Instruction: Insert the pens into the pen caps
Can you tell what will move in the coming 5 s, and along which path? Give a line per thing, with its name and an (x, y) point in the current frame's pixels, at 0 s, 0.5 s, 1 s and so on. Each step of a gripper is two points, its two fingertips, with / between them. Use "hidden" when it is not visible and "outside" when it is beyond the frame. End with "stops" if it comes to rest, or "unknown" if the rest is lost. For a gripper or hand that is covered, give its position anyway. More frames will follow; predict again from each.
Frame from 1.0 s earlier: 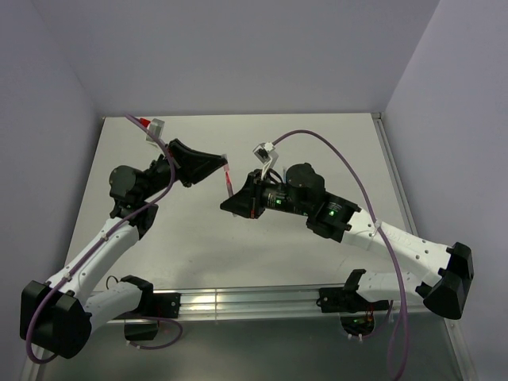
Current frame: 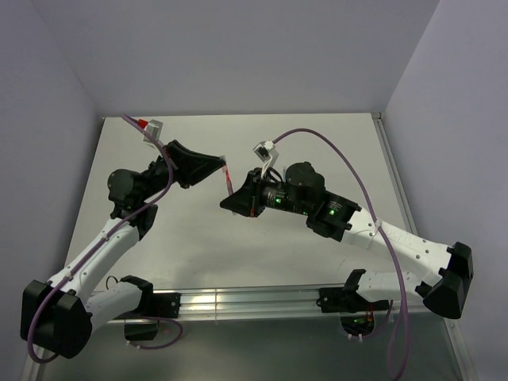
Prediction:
red pen: (230, 192) (230, 192) (233, 193) (238, 195) (245, 200) (249, 199) (251, 195) (250, 193) stops
clear pen cap: (224, 164) (225, 165) (228, 170) (235, 174) (242, 180) (245, 179) (246, 175) stops
robot's left gripper: (223, 160)/(223, 160) (226, 162)/(226, 162) (227, 166)/(227, 166) (235, 171)/(235, 171) (243, 178)/(243, 178) (246, 178)/(246, 178) (248, 175)/(249, 175) (246, 171)/(246, 171) stops
robot's right gripper: (221, 203)/(222, 202) (221, 202)/(222, 201) (223, 201)/(225, 200) (229, 203)/(231, 202) (236, 208)/(238, 207) (241, 207)/(242, 206) (243, 203)/(244, 202) (241, 201)/(242, 200) (241, 200)/(242, 199) (240, 196)/(243, 194) (239, 188)/(246, 183)

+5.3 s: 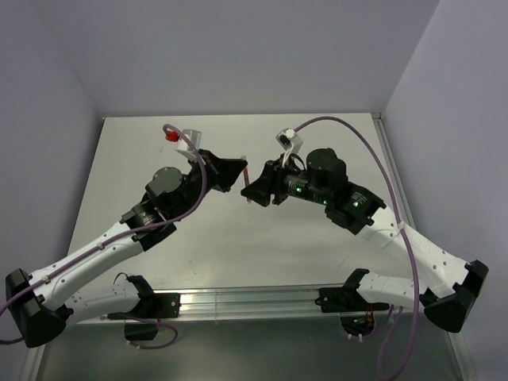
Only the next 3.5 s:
red pen: (247, 183) (248, 172) (247, 184) (246, 189) stops
clear pen cap: (245, 164) (246, 158) (246, 173) (245, 178) stops
robot's left gripper: (243, 160)/(243, 160) (245, 152)/(245, 152) (247, 174)/(247, 174) (243, 175)/(245, 174) (240, 174)/(248, 174) (229, 150)/(240, 149) (180, 161)/(195, 161) (176, 175)/(191, 176)
robot's right gripper: (242, 191)/(251, 186) (275, 184)/(290, 181) (289, 187)/(305, 185) (289, 189)/(305, 187) (289, 191)/(305, 189) (287, 190)/(307, 188) (288, 184)/(313, 185) (287, 185)/(311, 186)

